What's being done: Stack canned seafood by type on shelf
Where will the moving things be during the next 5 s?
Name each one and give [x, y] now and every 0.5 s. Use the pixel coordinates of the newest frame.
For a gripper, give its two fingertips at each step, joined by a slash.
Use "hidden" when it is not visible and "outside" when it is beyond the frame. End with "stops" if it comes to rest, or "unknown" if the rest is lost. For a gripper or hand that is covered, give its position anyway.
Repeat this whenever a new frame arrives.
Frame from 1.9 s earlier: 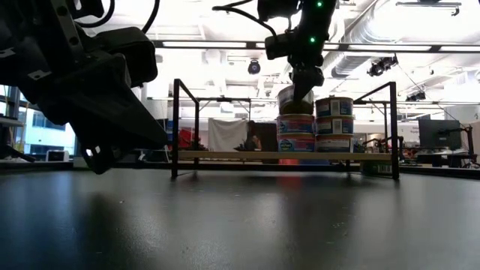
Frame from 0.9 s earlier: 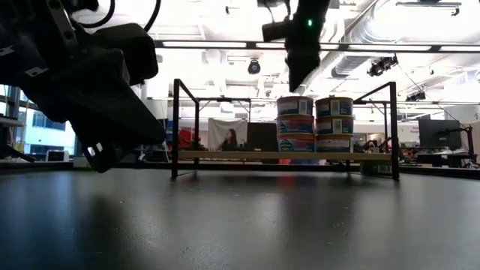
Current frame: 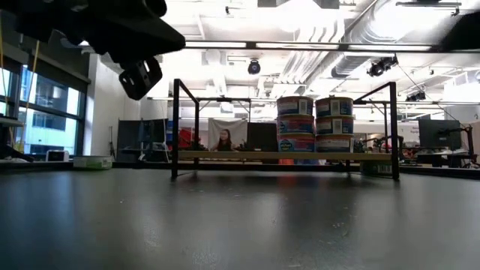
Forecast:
blue and pink seafood can: hidden hidden hidden [323, 170] [316, 170] [311, 170] [311, 170] [311, 170] [311, 170] [311, 170] [277, 158]
left gripper: [185, 42]/[182, 44] outside outside [215, 23]/[211, 26] [265, 60]/[262, 63] [295, 128]/[292, 130] [295, 138]/[291, 140] [293, 139]/[290, 141] [294, 142]/[290, 144] [295, 144]/[290, 146] [254, 142]/[250, 143]
right gripper: outside outside outside [325, 116]/[321, 113] [403, 124]/[398, 120] [439, 150]/[432, 144] [389, 158]/[383, 154] [400, 165]/[395, 160] [378, 164]/[372, 159] [357, 164]/[350, 158] [333, 132]/[327, 128]

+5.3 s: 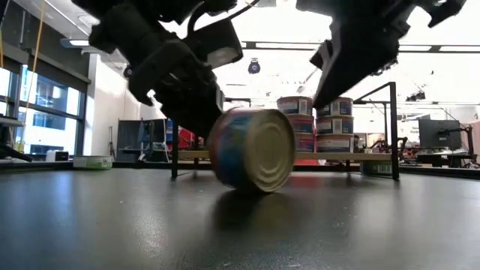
blue and pink seafood can: [252, 150] [229, 149] [228, 149] [239, 149] [256, 106] [277, 51] [303, 66] [329, 80] [334, 86] stops
left gripper: [223, 140]/[219, 141] [173, 126]/[169, 128] [106, 96]/[101, 99] [104, 89]/[100, 92] outside outside outside outside outside outside outside
right gripper: [318, 109]/[313, 106] [271, 58]/[262, 57] [231, 57]/[202, 68] [269, 118]/[233, 110] [276, 88]/[252, 81] [281, 45]/[276, 43] [306, 63]/[302, 58] [332, 81]/[328, 72] [337, 87]/[332, 77] [337, 87]/[332, 77] [338, 94]/[332, 81]

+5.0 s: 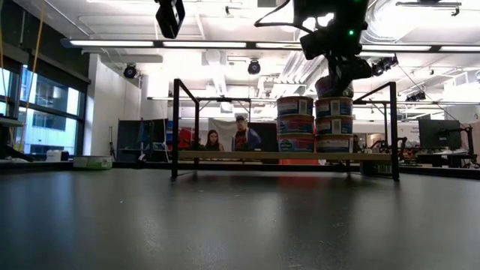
green tuna can: hidden hidden hidden hidden hidden hidden hidden [395, 178] [280, 171] stops
left gripper: outside outside outside outside outside outside outside [180, 38]/[176, 43] [247, 83]/[243, 86] [254, 122]/[250, 125] [258, 154]/[255, 156]
right gripper: [338, 94]/[332, 81] [338, 90]/[331, 75] [318, 48]/[316, 41] [301, 26]/[299, 23] outside outside outside [377, 155]/[373, 150] [325, 97]/[319, 93] [328, 138]/[322, 134] [322, 166]/[318, 162]

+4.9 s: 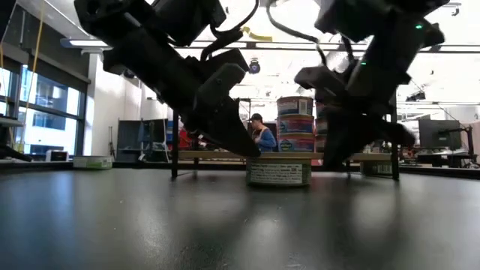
green tuna can: [278, 171] [270, 162] [257, 152] [249, 149] [247, 149] [247, 149] [247, 148] [249, 129] [255, 82] [256, 93] [256, 119]
left gripper: [259, 154]/[256, 155] [249, 153]/[245, 155] [230, 170]/[226, 171] [191, 128]/[187, 129] [143, 45]/[139, 48] [136, 48]/[132, 50] outside outside [168, 22]/[164, 26] [173, 30]/[170, 34] [180, 39]/[176, 43]
right gripper: [330, 170]/[325, 167] [305, 144]/[301, 139] [274, 103]/[271, 100] [261, 54]/[257, 51] [262, 8]/[255, 6] [258, 51]/[226, 46] [282, 113]/[228, 103] [276, 121]/[233, 113] [263, 75]/[250, 72] [258, 88]/[255, 85] [255, 117]/[256, 112]

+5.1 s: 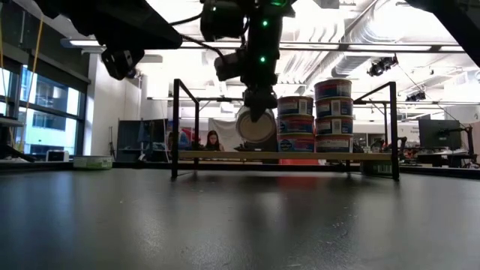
green tuna can: [256, 124] [254, 129] [255, 133] [255, 140] [255, 144] stops
right gripper: [254, 122]/[257, 118] [251, 127]/[254, 122] [251, 132]/[254, 127] [261, 136]/[262, 130] [280, 123]/[272, 126] [329, 97]/[308, 111] [421, 114]/[411, 101] outside [429, 123]/[420, 120] outside outside

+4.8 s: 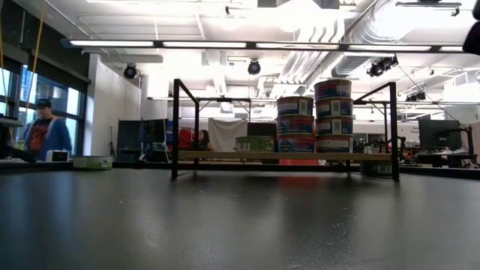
left gripper: outside outside outside [205, 131]/[200, 133] [200, 137]/[195, 139] [203, 139]/[198, 141] [206, 102]/[201, 104] [208, 53]/[204, 56] [179, 0]/[175, 2] [155, 13]/[151, 16] [153, 14]/[149, 17]
right gripper: outside outside outside [319, 171]/[308, 161] [300, 175]/[292, 167] [306, 179]/[297, 171] [335, 130]/[325, 127] [367, 68]/[357, 72] [399, 100]/[392, 99] [399, 123]/[394, 121] [399, 151]/[387, 149]

